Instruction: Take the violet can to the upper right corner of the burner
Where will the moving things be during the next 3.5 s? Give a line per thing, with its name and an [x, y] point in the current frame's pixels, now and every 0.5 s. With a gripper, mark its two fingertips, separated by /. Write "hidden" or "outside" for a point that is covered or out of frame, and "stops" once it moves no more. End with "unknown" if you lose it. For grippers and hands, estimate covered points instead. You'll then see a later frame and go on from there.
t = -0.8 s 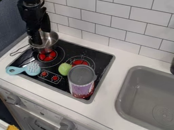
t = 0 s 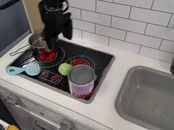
violet can with gray lid: [82, 81] [82, 81] [82, 81] [81, 81] [84, 77] [91, 66] [95, 55] [97, 52]
black robot gripper: [53, 50]/[69, 39] [60, 71]/[85, 63] [58, 93]/[88, 94] [64, 95]/[90, 97] [70, 89]/[94, 92] [79, 74]/[101, 76] [85, 62]/[106, 64] [86, 59]/[107, 58]

